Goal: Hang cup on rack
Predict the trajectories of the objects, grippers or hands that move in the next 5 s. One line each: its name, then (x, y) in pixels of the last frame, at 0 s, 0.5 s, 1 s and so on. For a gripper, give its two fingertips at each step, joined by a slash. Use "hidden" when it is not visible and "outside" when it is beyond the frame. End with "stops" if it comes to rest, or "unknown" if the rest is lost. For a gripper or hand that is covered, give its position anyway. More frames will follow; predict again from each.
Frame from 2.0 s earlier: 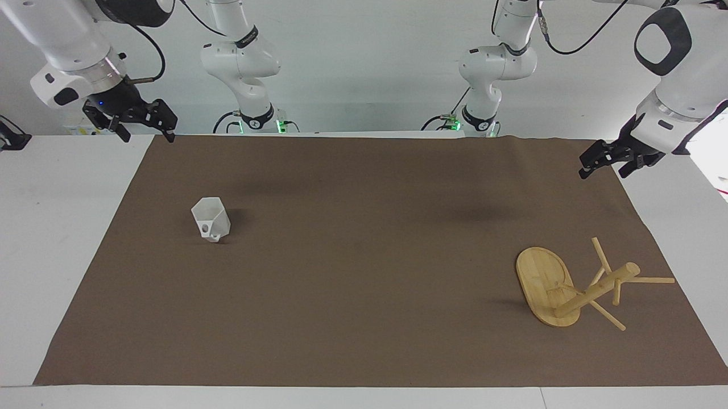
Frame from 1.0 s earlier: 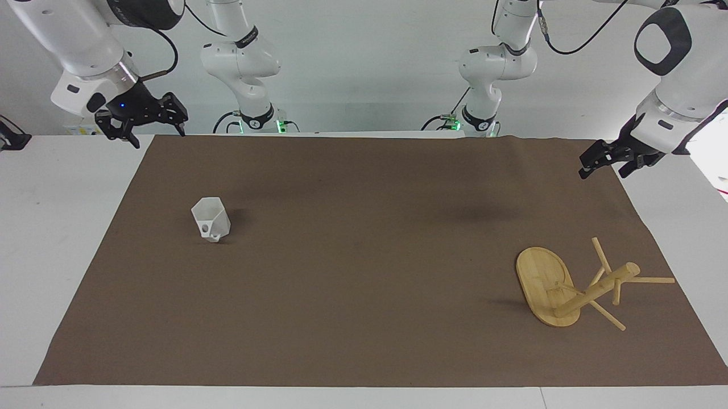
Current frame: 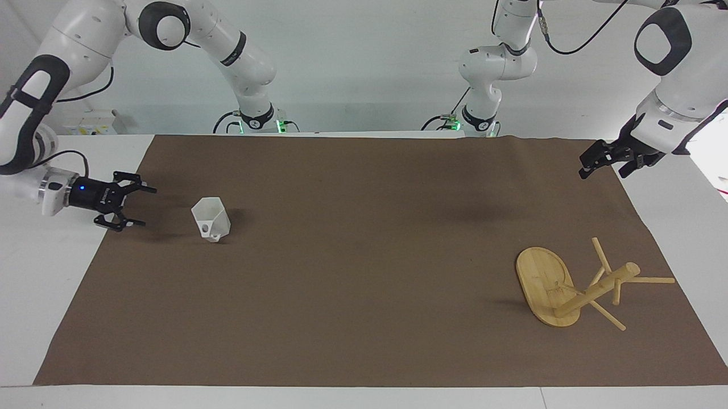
white faceted cup: (212, 219) (212, 219) (212, 219) (212, 219) (211, 219) (211, 219) (212, 220) (232, 220) (318, 227) (375, 224) (396, 219)
robot's left gripper: (585, 175)/(622, 174) (585, 175)/(622, 174) (585, 175)/(622, 174) (585, 175)/(622, 174) (585, 175)/(622, 174) (585, 175)/(622, 174) (585, 175)/(622, 174) (585, 175)/(622, 174) (583, 171)/(620, 170) (497, 180)/(530, 170) (428, 196)/(457, 182)
robot's right gripper: (145, 223)/(155, 193) (182, 223)/(192, 197) (197, 231)/(206, 205) (206, 234)/(214, 208) (209, 235)/(217, 210) (214, 236)/(222, 211) (223, 234)/(228, 213) (239, 235)/(242, 213) (325, 247)/(327, 222) (389, 240)/(391, 214) (408, 235)/(410, 211)

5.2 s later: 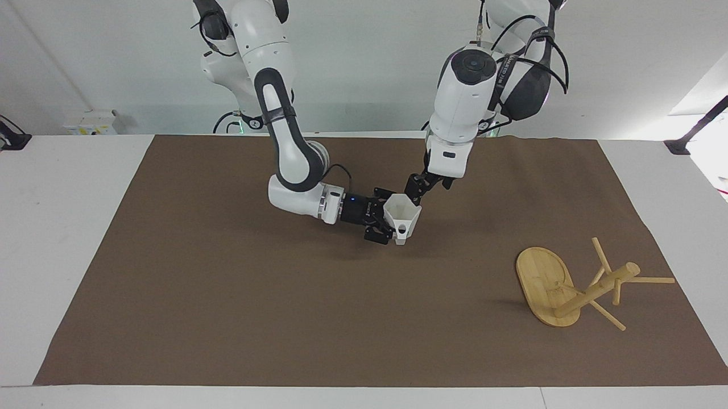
white faceted cup: (402, 217) (402, 218) (402, 218) (403, 221) (409, 229) (464, 266) (491, 272) (520, 276) (537, 278) (550, 287) (559, 295)
robot's left gripper: (418, 203)/(446, 188) (411, 217)/(432, 205) (416, 215)/(418, 214) (415, 215)/(417, 214) (419, 220)/(421, 219) (473, 253)/(473, 252) (496, 260)/(497, 260) (531, 264)/(531, 264) (544, 265)/(545, 265) (559, 265)/(560, 265) (563, 265)/(570, 255)
robot's right gripper: (409, 234)/(412, 210) (409, 234)/(412, 211) (410, 234)/(413, 211) (402, 240)/(407, 212) (350, 254)/(355, 225) (266, 249)/(272, 216) (205, 218)/(231, 188) (164, 169)/(202, 151) (146, 142)/(188, 140) (149, 138)/(190, 138) (140, 136)/(181, 137)

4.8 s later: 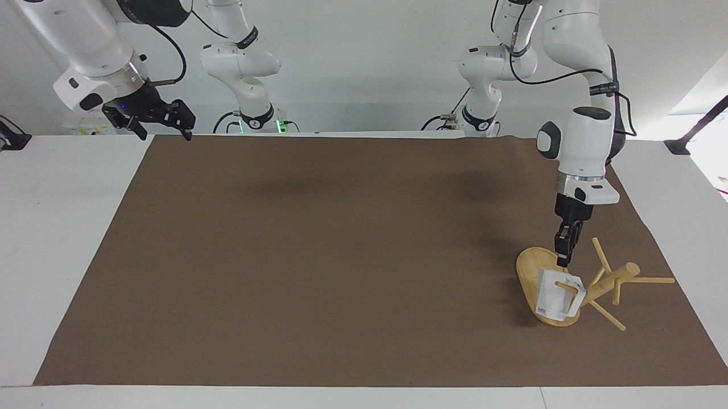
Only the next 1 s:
robot's left gripper: (564, 266)/(567, 262) (561, 252)/(578, 235) (571, 178)/(603, 169)

